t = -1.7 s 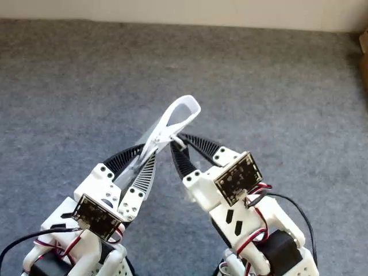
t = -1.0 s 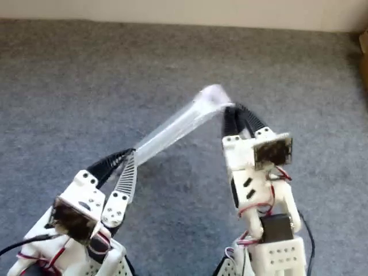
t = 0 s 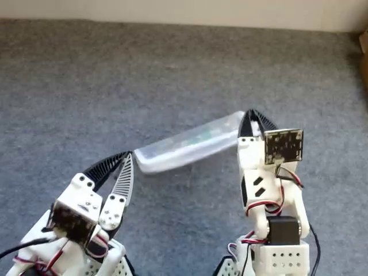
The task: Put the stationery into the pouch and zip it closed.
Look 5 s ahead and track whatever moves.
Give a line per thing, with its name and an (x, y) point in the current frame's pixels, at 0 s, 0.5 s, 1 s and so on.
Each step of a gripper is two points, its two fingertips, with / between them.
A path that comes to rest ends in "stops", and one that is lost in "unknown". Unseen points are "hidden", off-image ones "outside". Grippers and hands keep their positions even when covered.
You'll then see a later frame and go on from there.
clear zipper pouch: (193, 143) (196, 151) (200, 160) (199, 167) (180, 170) (162, 173) (151, 175) (151, 175) (151, 175) (150, 177) (149, 178)
green and white glue stick: (200, 137) (201, 142) (203, 146) (200, 151) (182, 155) (165, 159) (154, 161) stops
pastel pen: hidden hidden hidden (191, 165) (173, 168) (155, 171) (145, 173) stops
blue pen: hidden hidden hidden (193, 186) (174, 188) (155, 191) (144, 193) stops
left gripper: (130, 151)/(132, 153) (130, 149)/(136, 152) (130, 147)/(139, 150) (128, 144)/(141, 148) (117, 141)/(130, 143) (107, 137)/(120, 138) (101, 135)/(114, 135) (102, 133)/(115, 133) stops
right gripper: (249, 110)/(253, 109) (252, 121)/(257, 120) (256, 131)/(261, 130) (255, 141)/(261, 139) (237, 149)/(244, 146) (219, 157)/(227, 152) (208, 163)/(217, 155) (209, 166)/(218, 155) (209, 167)/(218, 156) (210, 170)/(217, 163) (210, 172)/(216, 168)

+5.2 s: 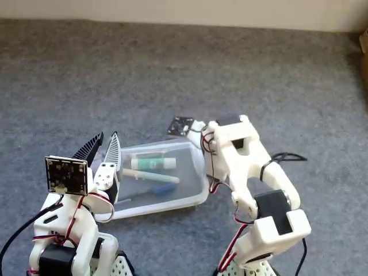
clear zipper pouch: (149, 179) (144, 163) (138, 147) (136, 136) (147, 144) (150, 155) (138, 165) (132, 166) (130, 164) (124, 158) (131, 152)
green and white glue stick: (154, 163) (141, 151) (129, 139) (120, 130) hidden hidden hidden hidden hidden (127, 161) (134, 162)
pastel pen: (144, 175) (139, 165) (133, 155) (128, 147) hidden hidden hidden hidden hidden (124, 176) (130, 176)
blue pen: (143, 194) (140, 182) (138, 171) (136, 161) hidden hidden hidden hidden hidden hidden hidden
left gripper: (103, 132)/(116, 132) (103, 132)/(119, 132) (103, 132)/(123, 133) (101, 130)/(124, 130) (90, 117)/(115, 115) (79, 115)/(108, 112) (72, 139)/(109, 139) (79, 161)/(122, 168) (96, 161)/(130, 171) (98, 161)/(111, 162) (100, 160)/(116, 161)
right gripper: (209, 172)/(215, 168) (198, 145)/(204, 140) (186, 117)/(192, 112) (174, 98)/(180, 91) (157, 108)/(164, 103) (146, 124)/(153, 119) (141, 135)/(147, 130) (136, 134)/(142, 128) (137, 132)/(143, 126) (145, 115)/(151, 109) (171, 87)/(178, 81)

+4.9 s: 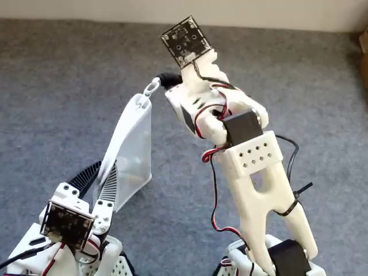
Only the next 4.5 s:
clear zipper pouch: (125, 154) (155, 143) (184, 132) (197, 127) stops
green and white glue stick: (128, 163) (160, 158) (193, 153) (204, 147) (202, 143) stops
pastel pen: (124, 178) (153, 165) (181, 152) (193, 141) (194, 132) stops
blue pen: hidden hidden (179, 128) (184, 131) (190, 136) stops
left gripper: (101, 161)/(115, 162) (95, 155)/(118, 158) (88, 149)/(122, 154) (89, 148)/(123, 153) (95, 149)/(121, 152) (104, 148)/(119, 148) (106, 154)/(119, 156) (108, 171)/(121, 181) (99, 194)/(109, 200) (97, 194)/(106, 200)
right gripper: (166, 84)/(172, 78) (195, 98)/(201, 94) (224, 112)/(231, 109) (236, 134)/(245, 132) (236, 159)/(250, 157) (231, 171)/(254, 163) (229, 178)/(248, 171) (229, 194)/(244, 187) stops

